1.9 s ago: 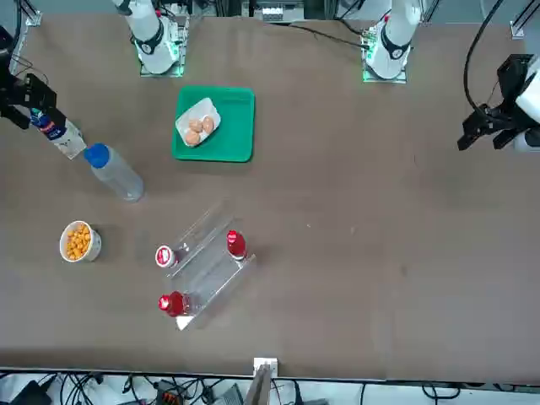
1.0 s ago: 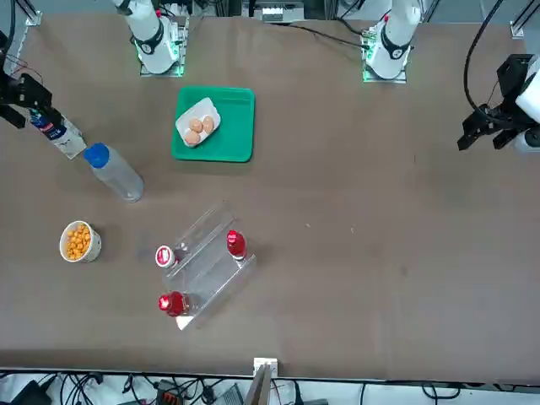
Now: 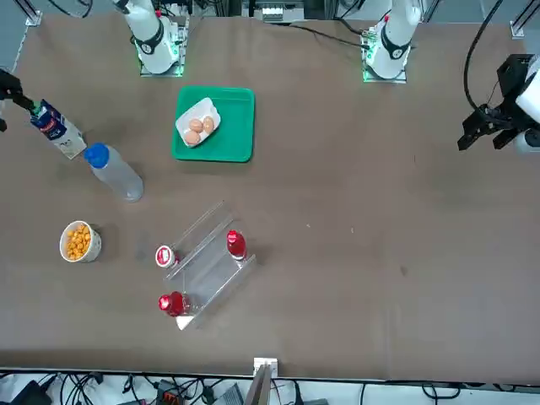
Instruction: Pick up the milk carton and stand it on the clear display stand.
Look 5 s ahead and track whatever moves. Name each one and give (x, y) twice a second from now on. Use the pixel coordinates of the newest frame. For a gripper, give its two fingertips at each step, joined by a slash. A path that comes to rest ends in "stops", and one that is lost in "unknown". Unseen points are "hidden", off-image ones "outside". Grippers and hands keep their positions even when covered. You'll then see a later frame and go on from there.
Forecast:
blue and white milk carton: (58, 132) (58, 132) (58, 132) (58, 132) (58, 132) (58, 132) (58, 132) (56, 132) (48, 133) (32, 135) (17, 138)
left gripper: (35, 111)/(4, 130) (40, 107)/(12, 125) (46, 103)/(20, 120) (49, 105)/(25, 121) (54, 109)/(31, 125) (57, 111)/(34, 127) (59, 116)/(37, 129) (54, 115)/(35, 127) (42, 113)/(23, 127) (21, 112)/(5, 126) outside

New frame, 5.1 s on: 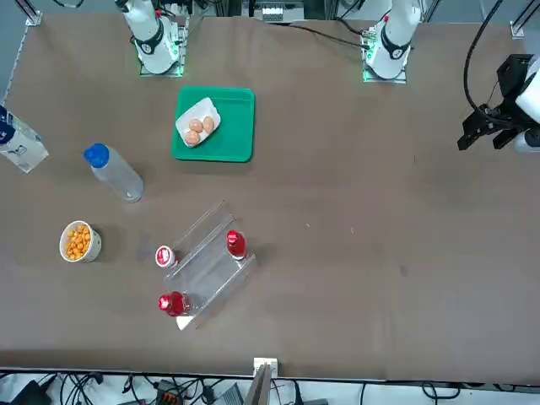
blue and white milk carton: (13, 139) (38, 161) (72, 177) (113, 188) (143, 208) (165, 226) (174, 235) (183, 245) (188, 249) stops
left gripper: outside (44, 153)/(22, 168) (67, 158)/(45, 173) (111, 170)/(89, 186) (143, 189)/(123, 206) (165, 207)/(147, 224) (175, 217)/(157, 234) (185, 226)/(168, 243) (191, 231)/(174, 248) (196, 235)/(179, 251) (200, 234)/(182, 251)

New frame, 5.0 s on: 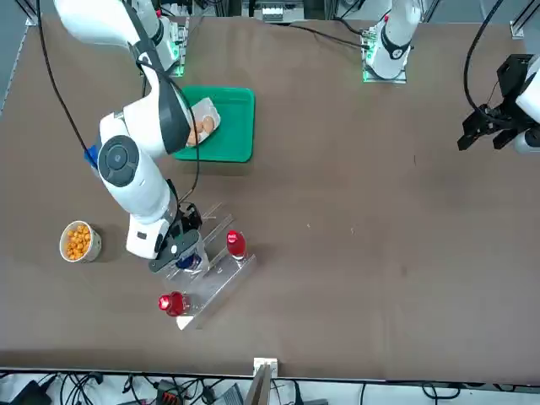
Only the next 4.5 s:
left gripper: (200, 234)/(182, 251) (202, 231)/(180, 255) (179, 224)/(154, 243) (156, 217)/(129, 232) (132, 210)/(103, 220) (97, 181)/(60, 188) (85, 161)/(49, 164) (81, 141)/(46, 142) (66, 135)/(31, 132) (56, 132)/(22, 129)

